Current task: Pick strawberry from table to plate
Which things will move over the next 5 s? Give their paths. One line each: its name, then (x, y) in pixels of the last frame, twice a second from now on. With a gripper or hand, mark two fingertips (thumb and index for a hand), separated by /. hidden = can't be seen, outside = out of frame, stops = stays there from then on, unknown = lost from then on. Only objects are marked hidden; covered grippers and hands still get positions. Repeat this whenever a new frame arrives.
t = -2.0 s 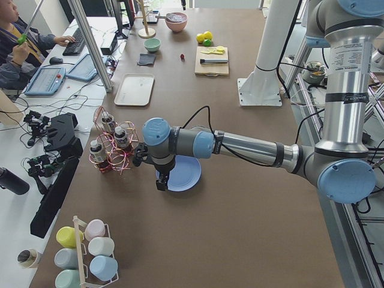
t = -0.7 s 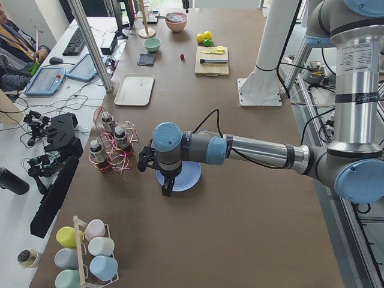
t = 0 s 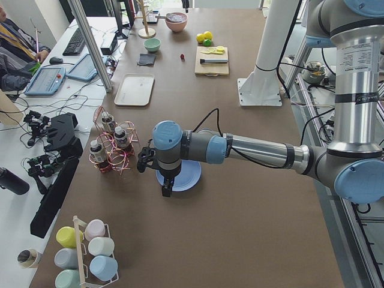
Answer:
blue plate: (178, 172) (178, 172) (178, 172) (178, 172) (178, 172) (178, 171) (178, 171) (177, 164) (173, 149) (170, 134) (172, 117)
robot's left gripper: (169, 194)/(174, 173) (168, 193)/(173, 173) (170, 192)/(175, 172) (169, 199)/(174, 179) (168, 202)/(171, 184) (167, 200)/(170, 184) (168, 197)/(172, 184) (171, 195)/(174, 184) (171, 186)/(172, 185) (166, 160)/(166, 159) (169, 126)/(169, 126)
robot's right gripper: (186, 13)/(184, 9) (186, 14)/(183, 9) (187, 15)/(184, 10) (187, 15)/(184, 11) (187, 16)/(184, 12) (188, 17)/(185, 13) (188, 17)/(185, 13) (187, 17)/(185, 13) (186, 17)/(183, 13) (181, 27)/(179, 23) (182, 43)/(181, 38)

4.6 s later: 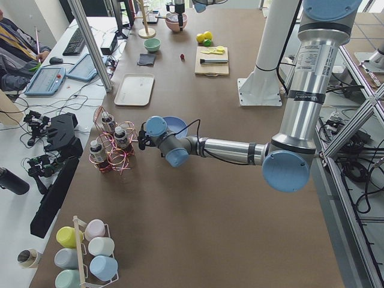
blue plate: (169, 131) (173, 112) (177, 94) (180, 91) (185, 89) (187, 90) (188, 92) stops
red strawberry: (182, 57) (182, 57) (182, 57) (182, 57) (182, 57) (183, 61) (185, 66) (186, 72) (189, 82) (191, 92) (192, 94)
robot's left gripper: (166, 151)/(166, 150) (171, 121)/(171, 120) (179, 108)/(179, 108) (183, 104)/(182, 103) (189, 102)/(189, 101) (195, 106)/(193, 97) (190, 109)/(187, 96) (180, 130)/(180, 116) (175, 145)/(176, 129) (174, 149)/(175, 133) (174, 149)/(175, 133)
robot's right gripper: (181, 31)/(180, 27) (182, 46)/(182, 41) (184, 57)/(183, 52) (182, 61)/(181, 56) (181, 59)/(180, 57) (180, 58)/(180, 56) (179, 60)/(179, 58) (185, 75)/(186, 73) (190, 90)/(191, 88) (190, 94)/(191, 91) (187, 91)/(188, 86)

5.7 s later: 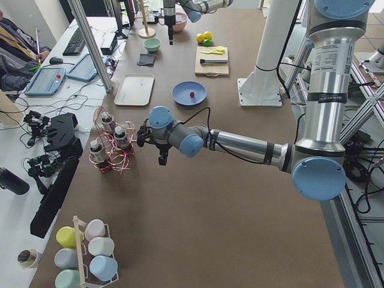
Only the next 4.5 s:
human hand on the right: (37, 55)/(40, 61) (37, 55)/(39, 61) (36, 55)/(39, 61) (35, 55)/(38, 61) (38, 50)/(42, 54) (40, 45)/(45, 48) (47, 40)/(53, 41) (68, 36)/(73, 32) stops
robot's left gripper: (165, 162)/(168, 145) (154, 181)/(160, 162) (153, 183)/(159, 163) (160, 191)/(165, 170) (161, 200)/(166, 178) (167, 205)/(171, 183) (176, 206)/(179, 184) (175, 203)/(178, 181) (174, 203)/(178, 181) (175, 197)/(178, 175)
robot's right gripper: (171, 47)/(171, 42) (171, 18)/(169, 13) (181, 2)/outside outside stops

